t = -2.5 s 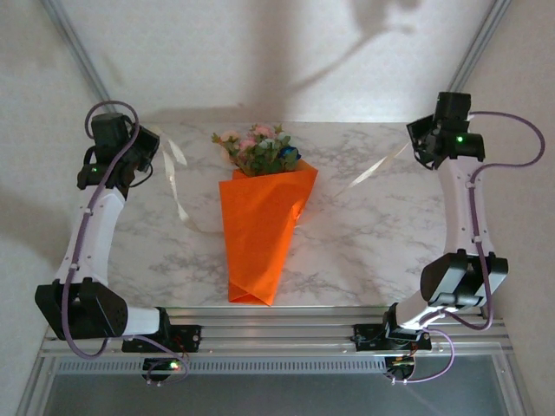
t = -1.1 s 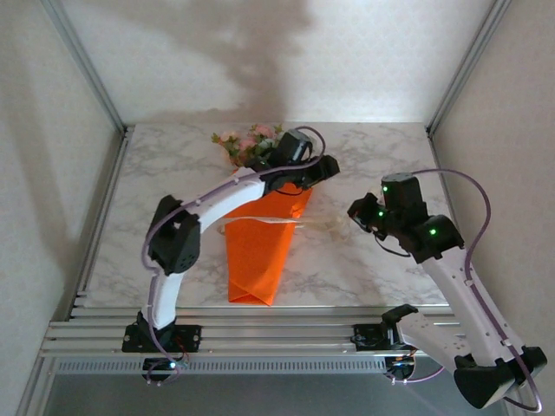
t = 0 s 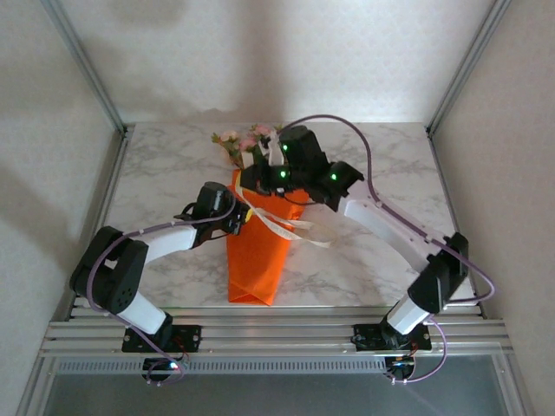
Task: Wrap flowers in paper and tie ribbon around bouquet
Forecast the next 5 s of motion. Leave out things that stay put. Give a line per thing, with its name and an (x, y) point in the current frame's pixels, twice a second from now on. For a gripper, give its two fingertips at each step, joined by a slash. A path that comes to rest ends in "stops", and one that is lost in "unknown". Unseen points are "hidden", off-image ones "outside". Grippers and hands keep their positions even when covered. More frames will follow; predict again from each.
cream ribbon: (276, 222) (279, 226) (282, 231) stops
robot's left gripper: (250, 211)/(250, 211) (251, 206)/(251, 206) (249, 211)/(249, 211) (249, 212)/(249, 212) (249, 214)/(249, 214) (249, 215)/(249, 215) (249, 212)/(249, 212) (246, 213)/(246, 213) (247, 213)/(247, 213) (248, 211)/(248, 211) (241, 218)/(244, 210)
robot's right gripper: (238, 184)/(238, 184) (252, 177)/(252, 177) (261, 202)/(262, 203) (255, 215)/(258, 216) (259, 206)/(271, 206) (264, 218)/(280, 205) (251, 224)/(258, 206) (252, 220)/(258, 207) (257, 221)/(265, 206) (260, 221)/(260, 220) (260, 226)/(261, 226)

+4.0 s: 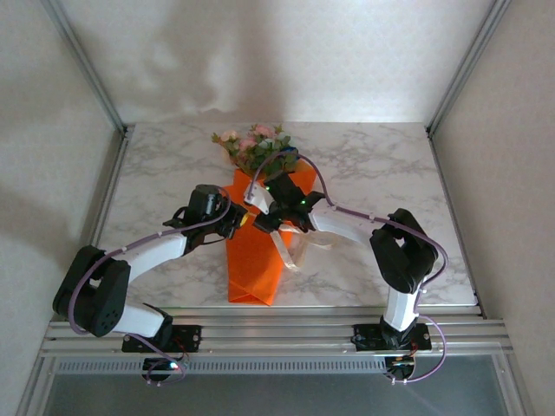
robot's left gripper: (247, 213)/(247, 213) (248, 211)/(248, 211) (241, 218)/(245, 210) (255, 237)/(256, 225) (260, 228)/(259, 216) (265, 220)/(264, 212) (265, 220)/(264, 212) (261, 227)/(260, 218) (253, 236)/(252, 224) (256, 230)/(255, 218) (261, 228)/(261, 219)
robot's right gripper: (257, 221)/(265, 206) (260, 220)/(260, 220) (260, 227)/(260, 226) (264, 220)/(264, 220) (265, 220)/(265, 219) (266, 222)/(266, 222) (265, 219)/(266, 219) (267, 219)/(267, 219) (268, 218)/(268, 218) (266, 226)/(266, 226) (263, 226)/(263, 226)

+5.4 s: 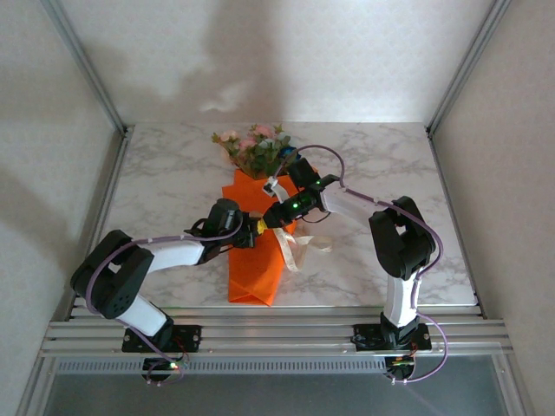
bouquet in orange paper: (262, 211) (262, 211) (262, 211) (262, 211) (262, 211) (263, 211) (266, 209) (267, 206) (270, 201) (278, 198) (283, 200)
cream ribbon: (281, 236) (280, 240) (279, 242) (278, 242) (276, 226) (272, 217) (268, 212) (273, 209) (276, 210) (283, 211) (289, 214)
robot's left gripper: (263, 224)/(263, 224) (255, 229)/(255, 229) (254, 232)/(254, 232) (254, 233)/(254, 233) (234, 225)/(234, 225) (198, 208)/(198, 208) (171, 207)/(171, 207) (164, 208)/(164, 208) (159, 224)/(159, 224) (152, 225)/(152, 225) (154, 221)/(154, 221)
robot's right gripper: (263, 226)/(263, 226) (285, 214)/(294, 215) (301, 240)/(306, 253) (289, 240)/(290, 247) (309, 209)/(309, 209) (328, 199)/(329, 200) (339, 197)/(340, 197) (352, 179)/(353, 179) (368, 183)/(368, 183) (397, 192)/(397, 192) (407, 201)/(407, 201)

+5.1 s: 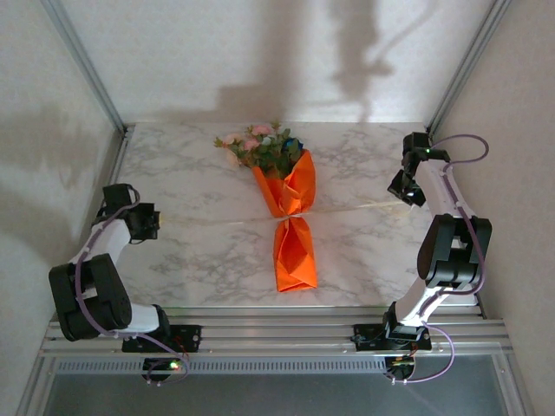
cream ribbon: (290, 215) (293, 218) (292, 218) (292, 218) (291, 218) (291, 223) (299, 223) (302, 223) (303, 223) (304, 223) (309, 221)
robot's left gripper: (159, 219)/(159, 219) (198, 231)/(198, 212) (260, 239)/(259, 219) (262, 229)/(262, 219) (260, 222)/(260, 221) (237, 223)/(237, 223) (225, 233)/(222, 214) (215, 219)/(217, 201) (208, 238)/(216, 219) (207, 237)/(212, 222) (223, 216)/(223, 216)
robot's right gripper: (406, 200)/(406, 200) (390, 210)/(390, 210) (378, 211)/(385, 219) (326, 213)/(330, 233) (320, 218)/(320, 219) (336, 222)/(336, 222) (347, 215)/(350, 228) (361, 208)/(369, 221) (369, 208)/(379, 220) (373, 207)/(384, 218) (405, 215)/(415, 227)

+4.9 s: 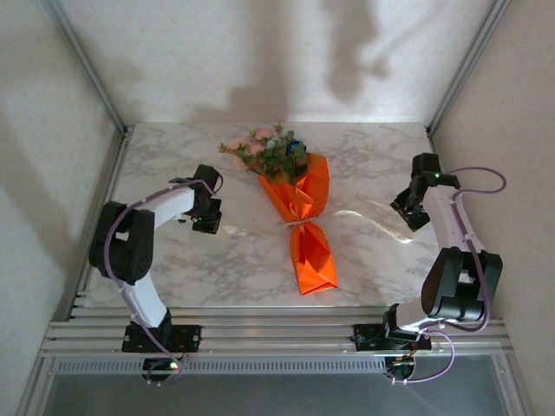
cream ribbon: (305, 223) (326, 215) stops
robot's left gripper: (217, 226)/(217, 226) (279, 172)/(279, 172) (286, 167)/(286, 167) (283, 168)/(283, 168) (281, 167)/(281, 167) (250, 204)/(259, 180) (285, 215)/(289, 187) (288, 210)/(290, 183) (287, 201)/(288, 195) (283, 198)/(283, 198) (283, 184)/(283, 184)
robot's right gripper: (399, 212)/(409, 224) (407, 226)/(416, 238) (347, 188)/(359, 195) (280, 200)/(293, 192) (275, 191)/(275, 191) (285, 194)/(286, 193) (288, 197)/(288, 197) (285, 201)/(285, 200) (284, 200)/(285, 200) (283, 202)/(285, 201) (332, 192)/(347, 188)

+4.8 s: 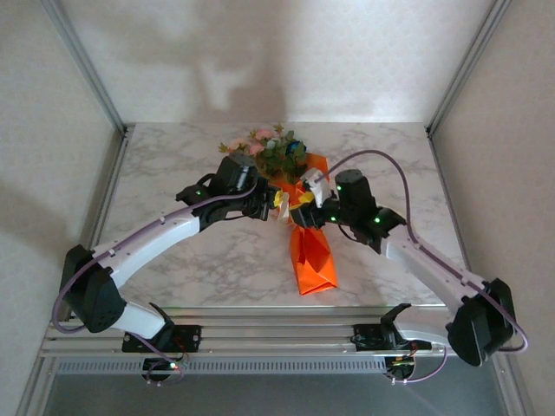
cream ribbon: (330, 218) (330, 215) (334, 215) (335, 216) (326, 213) (313, 208) (300, 206) stops
robot's left gripper: (281, 195)/(281, 195) (284, 183)/(284, 183) (314, 186)/(314, 186) (331, 192)/(331, 192) (331, 192)/(331, 192) (308, 211)/(308, 211) (298, 226)/(298, 226) (300, 234)/(300, 234) (300, 232)/(300, 232) (303, 228)/(303, 228) (301, 227)/(301, 227)
robot's right gripper: (290, 209)/(300, 200) (386, 216)/(401, 224) (400, 233)/(412, 248) (400, 240)/(400, 241) (397, 220)/(397, 221) (324, 163)/(324, 164) (257, 178)/(257, 178) (243, 200)/(252, 199) (304, 177)/(318, 182) (324, 196)/(332, 211) (326, 194)/(326, 194)

